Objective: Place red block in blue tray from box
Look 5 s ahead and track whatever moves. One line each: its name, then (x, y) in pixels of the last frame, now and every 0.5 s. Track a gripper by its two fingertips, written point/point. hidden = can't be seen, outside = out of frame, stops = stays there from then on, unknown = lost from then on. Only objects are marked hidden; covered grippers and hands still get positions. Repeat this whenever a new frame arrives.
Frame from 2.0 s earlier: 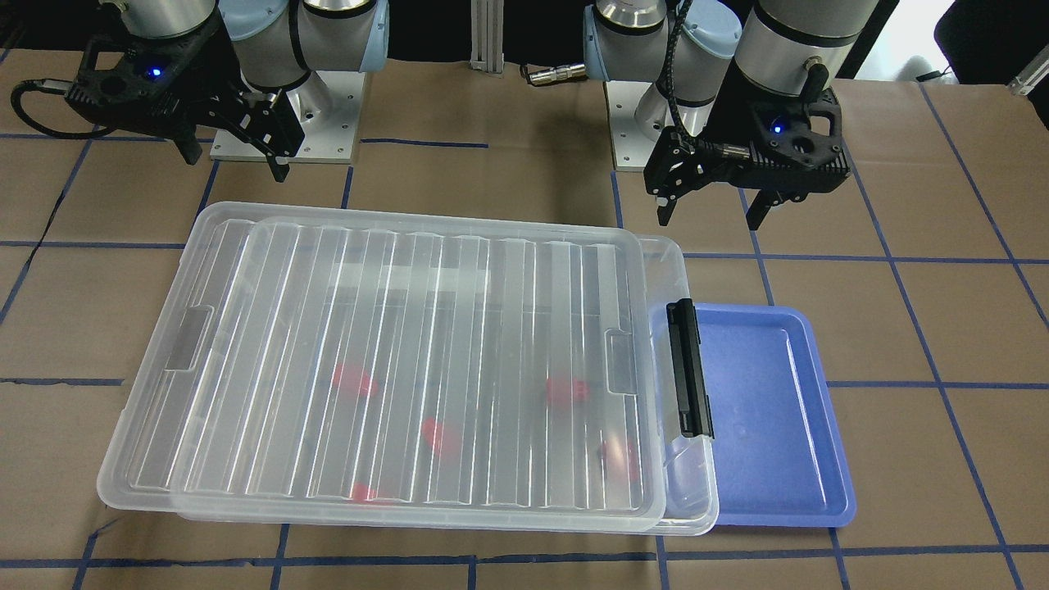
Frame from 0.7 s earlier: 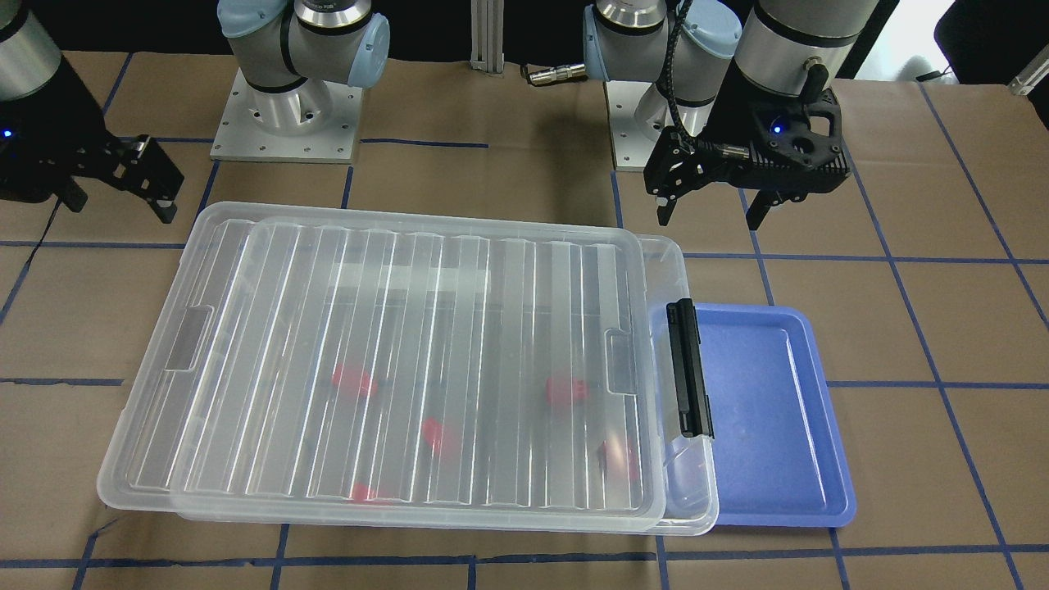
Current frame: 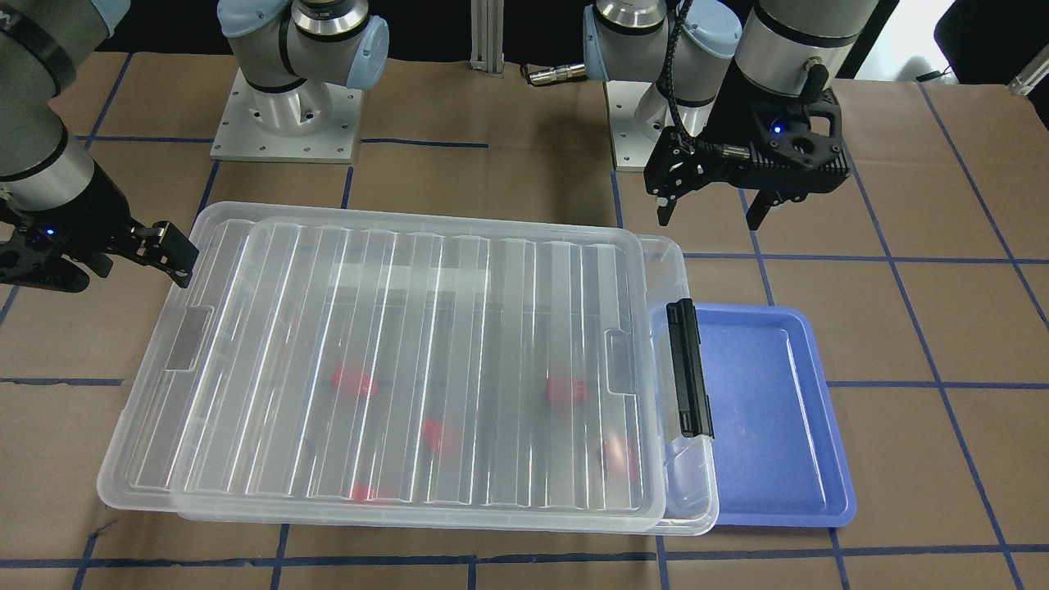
clear plastic box lid: (397, 364) (390, 364) (368, 363) (347, 362) (297, 360) (266, 358) (249, 356) stops
robot's left gripper: (745, 226)/(664, 221) (745, 226)/(664, 221) (745, 226)/(664, 221) (745, 226)/(664, 221) (745, 226)/(664, 221) (744, 228)/(663, 223) (732, 254)/(654, 234) (701, 300)/(641, 253) (620, 353)/(584, 297) (589, 388)/(564, 334) (579, 407)/(559, 356)
robot's right gripper: (185, 279)/(111, 269) (198, 288)/(127, 280) (174, 293)/(103, 287) (139, 295)/(65, 293) (81, 291)/(1, 291) (43, 279)/outside (17, 272)/outside (59, 236)/outside (212, 214)/(134, 192) (261, 215)/(181, 195) (259, 217)/(177, 198)

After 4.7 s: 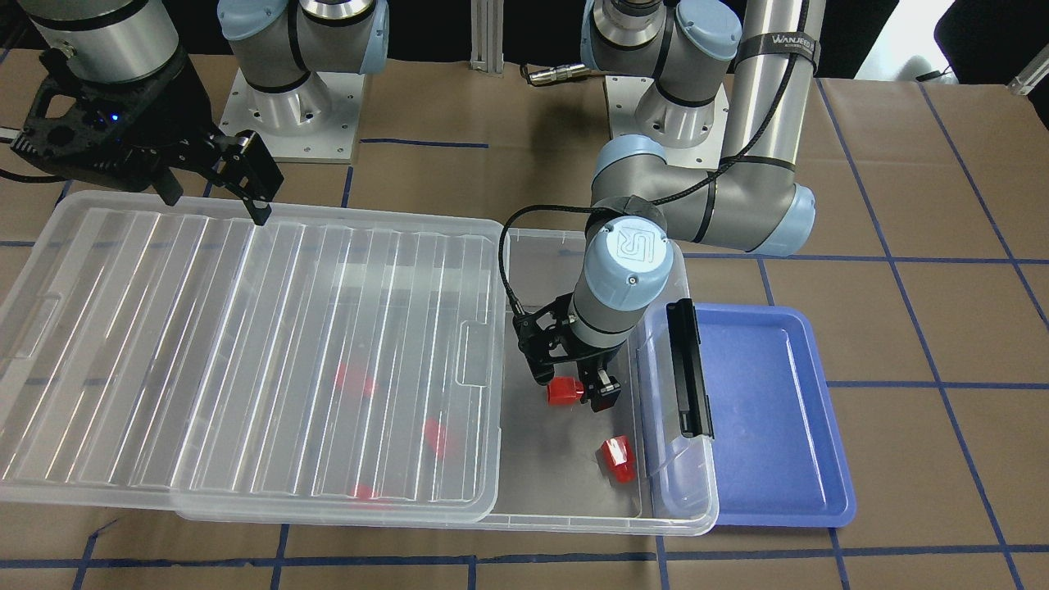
clear plastic box lid: (247, 356) (247, 356) (247, 356) (247, 356) (247, 356) (247, 356) (247, 356) (256, 358) (288, 361) (339, 364) (395, 364)
red block: (567, 390) (571, 388) (574, 385) (607, 376) (708, 351) (776, 347) (752, 401) (746, 409) stops
robot's left gripper: (585, 396)/(561, 343) (576, 410)/(559, 363) (572, 403)/(564, 379) (607, 380)/(597, 357) (747, 331)/(728, 309) (787, 364)/(776, 341) (762, 413)/(754, 390) (749, 422)/(742, 400) (755, 424)/(746, 399) (771, 425)/(747, 366) (762, 350)/(722, 290)
robot's right gripper: (261, 217)/(181, 198) (258, 216)/(177, 198) (259, 216)/(178, 198) (256, 217)/(175, 199) (138, 227)/(51, 216) outside outside (30, 274)/outside (62, 285)/(0, 273) (111, 292)/(49, 284) (173, 286)/(114, 278)

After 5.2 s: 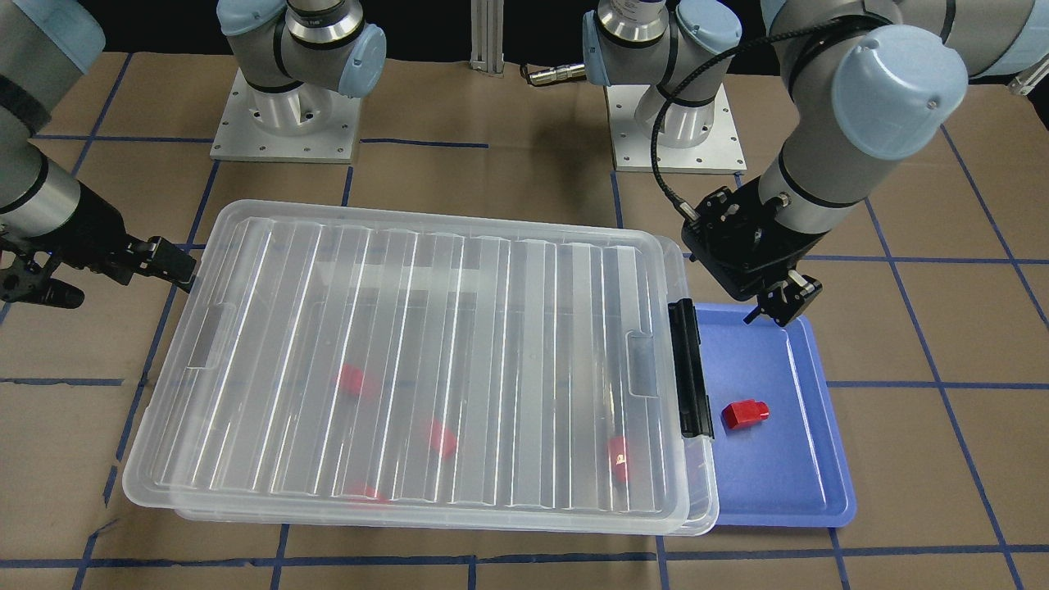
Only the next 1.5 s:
robot's left gripper: (746, 317)/(696, 261) (730, 274)/(658, 235) (742, 239)/(659, 229) (738, 215)/(657, 213)
robot's right gripper: (192, 286)/(131, 278) (170, 281)/(101, 273) (223, 250)/(144, 237) (271, 238)/(191, 223)

